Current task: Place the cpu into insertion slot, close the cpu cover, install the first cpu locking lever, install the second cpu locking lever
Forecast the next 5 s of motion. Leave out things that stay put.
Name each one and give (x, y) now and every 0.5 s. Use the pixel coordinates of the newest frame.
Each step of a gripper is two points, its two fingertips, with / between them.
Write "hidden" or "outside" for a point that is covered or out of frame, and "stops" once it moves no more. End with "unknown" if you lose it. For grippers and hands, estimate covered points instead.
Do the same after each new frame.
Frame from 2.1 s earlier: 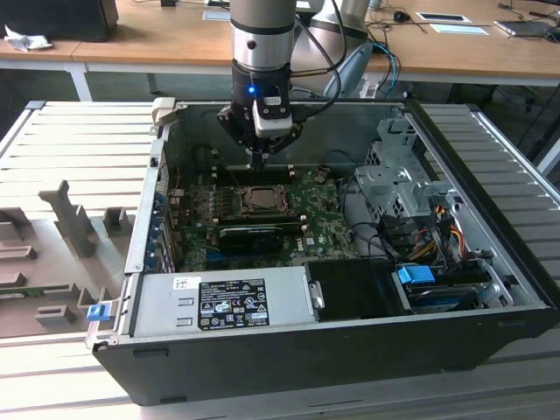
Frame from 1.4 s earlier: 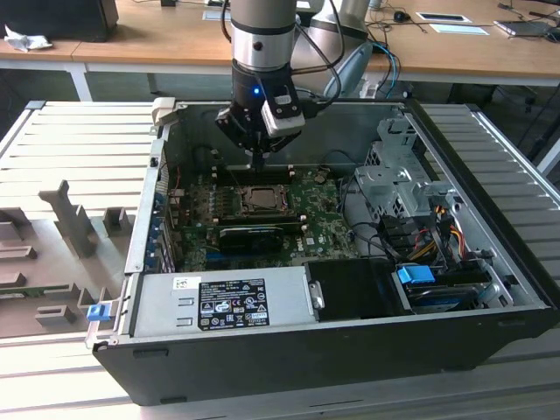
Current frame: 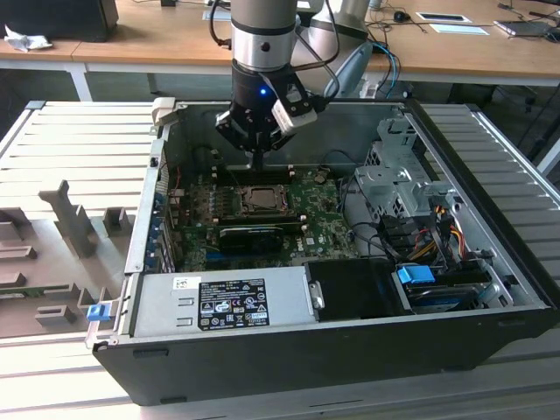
gripper: (259, 175)/(258, 175) (258, 175)/(258, 175) (258, 175)/(258, 175) (258, 176)/(257, 176) (256, 176)/(256, 176) (255, 176)/(255, 176) (256, 178)/(255, 178) (255, 179)/(254, 179) (252, 179)/(252, 179) (251, 179)/(250, 179) (245, 179)/(245, 179)

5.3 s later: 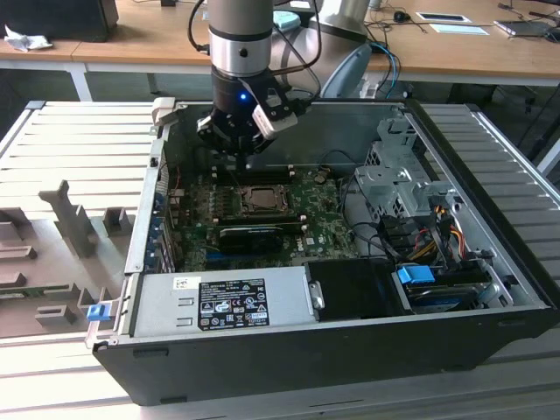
metal CPU locking lever: (233, 176) (233, 176) (233, 176) (233, 176) (233, 176) (233, 176) (234, 176) (238, 175) (242, 174) (246, 175) (249, 176)
gripper: (241, 179)/(240, 179) (233, 180)/(232, 180) (225, 181)/(224, 181) (220, 181)/(220, 181) (218, 179)/(218, 179) (217, 175)/(216, 175) (220, 175)/(219, 175) (227, 175)/(227, 175) (236, 176)/(236, 176) (246, 178)/(245, 178) (250, 178)/(250, 178)

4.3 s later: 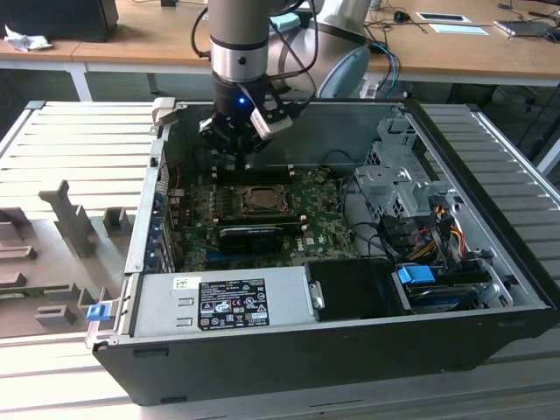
metal CPU locking lever: (244, 174) (248, 175) (251, 176) (255, 177) (258, 178) stops
gripper: (241, 177)/(241, 177) (248, 178)/(248, 178) (251, 176)/(250, 176) (252, 178)/(252, 178) (257, 181)/(256, 181) (259, 180)/(259, 180) (263, 180)/(262, 180) (264, 180)/(264, 180) (267, 181)/(266, 181) stops

